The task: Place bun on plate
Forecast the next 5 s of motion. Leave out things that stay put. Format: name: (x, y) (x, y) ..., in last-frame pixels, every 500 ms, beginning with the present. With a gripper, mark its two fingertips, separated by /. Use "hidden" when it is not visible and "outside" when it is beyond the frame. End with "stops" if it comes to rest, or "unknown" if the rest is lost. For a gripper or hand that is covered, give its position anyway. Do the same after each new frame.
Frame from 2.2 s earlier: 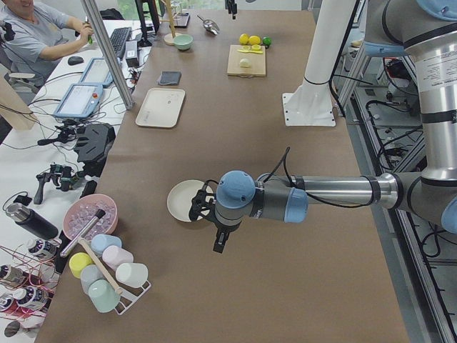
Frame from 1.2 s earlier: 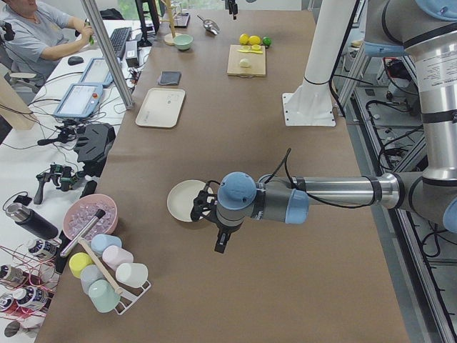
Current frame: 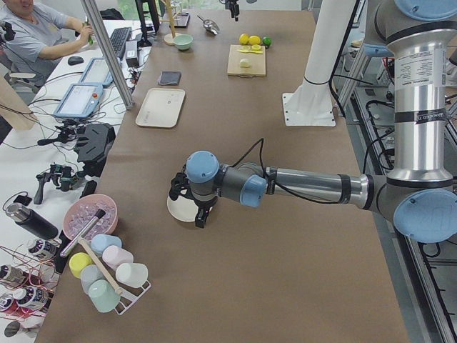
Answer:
round cream plate: (190, 201) (190, 201) (190, 201) (191, 200) (194, 197) (197, 193) (204, 153) (211, 116) (224, 103) (226, 104) (228, 104)
robot's left gripper: (203, 223)/(210, 200) (192, 226)/(199, 205) (191, 227)/(196, 207) (194, 227)/(200, 207) (195, 227)/(199, 210) (194, 214)/(194, 213) (193, 169)/(193, 168) (215, 129)/(215, 128) (230, 115)/(229, 114) (233, 114)/(233, 113) (233, 116)/(233, 114)
robot's right gripper: (237, 20)/(234, 17) (238, 20)/(234, 17) (237, 20)/(232, 17) (237, 20)/(232, 17) (237, 20)/(231, 17) (234, 19)/(229, 15) (229, 22)/(226, 19) (235, 40)/(233, 37) (243, 58)/(241, 53) (246, 63)/(244, 58) (246, 64)/(245, 60)

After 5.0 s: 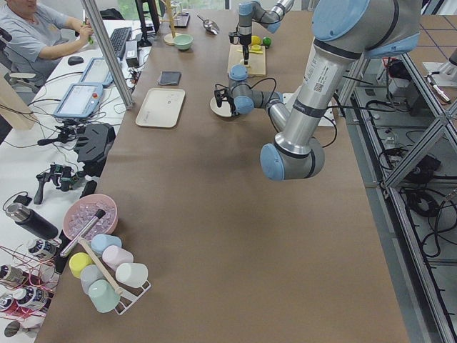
pale bun: (245, 63) hidden hidden hidden hidden hidden hidden (232, 103) stops
robot's left gripper: (233, 116)/(233, 114) (232, 121)/(228, 108) (226, 146)/(226, 131) (222, 164)/(223, 148) (222, 165)/(223, 149) (221, 165)/(222, 149) (221, 165)/(222, 149) (207, 188)/(211, 170) (206, 243)/(212, 220) (213, 268)/(218, 242) (208, 261)/(214, 236)
robot's right gripper: (246, 64)/(245, 60) (242, 65)/(241, 63) (232, 80)/(232, 77) (231, 101)/(230, 97) (233, 104)/(232, 100) (232, 104)/(231, 99) (229, 99)/(228, 91) (219, 60)/(217, 53) (220, 26)/(215, 20) (227, 12)/(223, 6) (229, 12)/(225, 6)

